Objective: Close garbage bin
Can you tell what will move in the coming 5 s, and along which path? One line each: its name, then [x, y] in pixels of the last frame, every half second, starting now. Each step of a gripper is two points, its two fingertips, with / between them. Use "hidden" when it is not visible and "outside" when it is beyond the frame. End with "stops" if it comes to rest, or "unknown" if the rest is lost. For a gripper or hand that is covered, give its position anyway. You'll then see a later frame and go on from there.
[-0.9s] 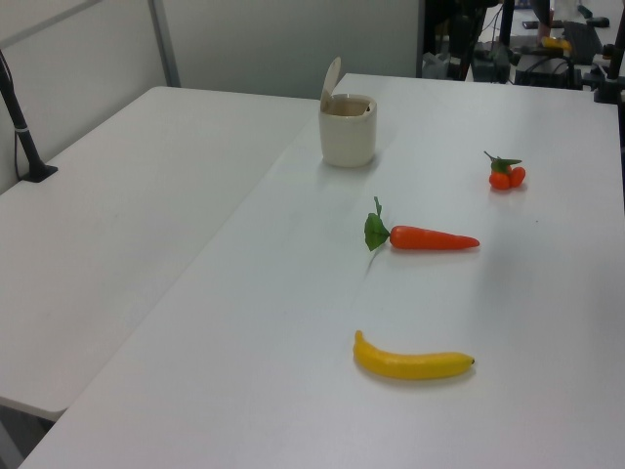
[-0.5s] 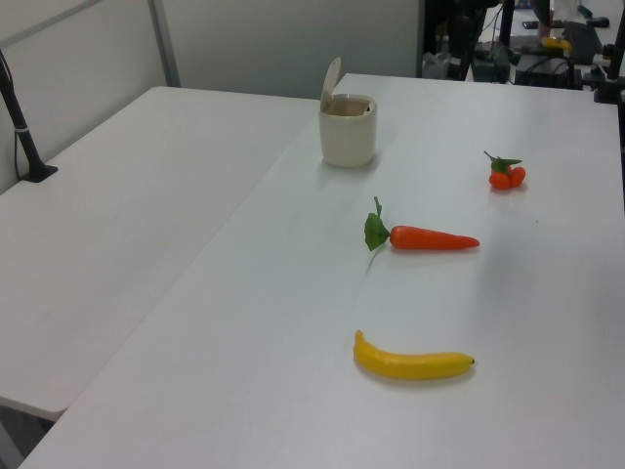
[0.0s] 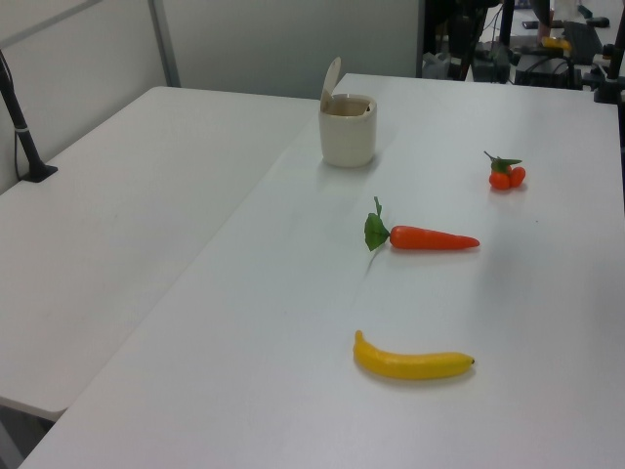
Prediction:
gripper: [464, 63]/[453, 77] [458, 74]/[456, 80] [457, 77]/[457, 77] [428, 72]/[428, 72] [389, 53]/[389, 53] [357, 29]/[357, 29] [345, 17]/[345, 17] [334, 33]/[334, 33] [328, 51]/[328, 51] [328, 53]/[328, 53] [331, 55]/[331, 55]

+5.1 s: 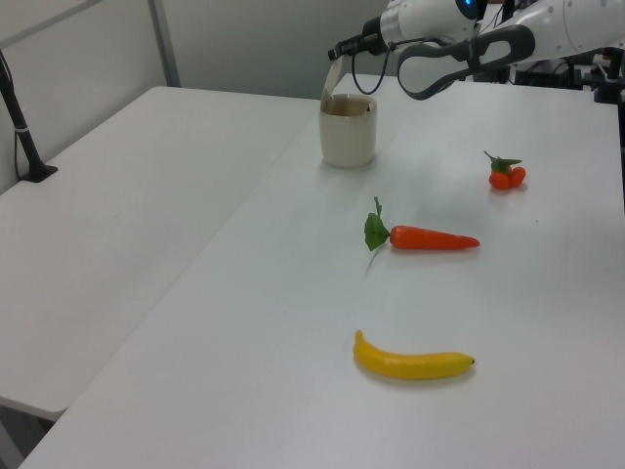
cream garbage bin lid: [332, 84] [336, 86] [340, 89] [345, 99] [347, 105] stops
gripper: [332, 55]/[331, 55] [338, 63]/[337, 64] [347, 72]/[347, 72] [356, 92]/[356, 92] [363, 104]/[362, 104] [363, 105]/[363, 105] [366, 93]/[366, 93] [404, 83]/[400, 85] [478, 57]/[460, 67] [489, 56]/[476, 68] [463, 68]/[451, 83]

